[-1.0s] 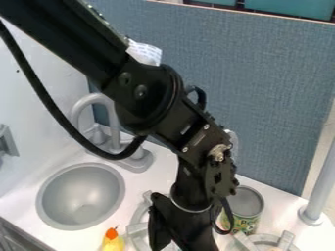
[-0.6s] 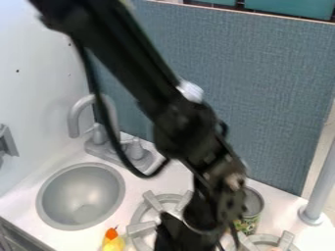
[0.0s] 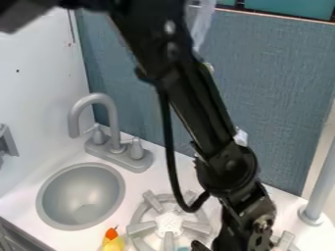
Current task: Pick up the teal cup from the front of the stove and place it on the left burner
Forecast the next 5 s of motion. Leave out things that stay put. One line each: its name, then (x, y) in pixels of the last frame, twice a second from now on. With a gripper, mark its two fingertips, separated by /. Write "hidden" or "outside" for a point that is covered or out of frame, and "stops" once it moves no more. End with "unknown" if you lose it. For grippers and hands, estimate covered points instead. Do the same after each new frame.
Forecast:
teal cup: (193, 249) (193, 249) (193, 249) (194, 249) (191, 239) (178, 209) (170, 204) (168, 208) (169, 211) stops
black robot gripper: outside outside outside outside outside (181, 211)/(187, 225) (173, 211)/(180, 224) (172, 215)/(178, 228) (171, 218)/(177, 232) (164, 213)/(177, 230) (157, 207)/(176, 229)

